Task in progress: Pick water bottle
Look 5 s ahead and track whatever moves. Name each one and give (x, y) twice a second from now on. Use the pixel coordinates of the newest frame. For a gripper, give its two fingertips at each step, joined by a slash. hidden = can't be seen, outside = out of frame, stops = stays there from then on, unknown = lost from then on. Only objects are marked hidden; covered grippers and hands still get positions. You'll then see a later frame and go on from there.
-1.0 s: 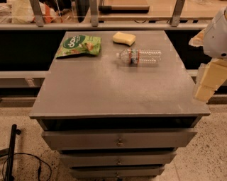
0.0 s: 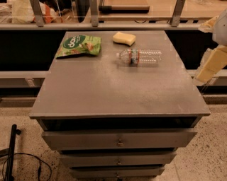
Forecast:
robot gripper: (198, 83)/(194, 78) (195, 68)/(192, 64) (187, 59)/(185, 54) (177, 56)/(176, 49) (168, 58)/(170, 49) (163, 63)/(164, 51) (157, 64)/(159, 51) (152, 62)/(154, 49) (149, 62)/(151, 49) (148, 59)/(149, 51) (150, 59)/(150, 51)

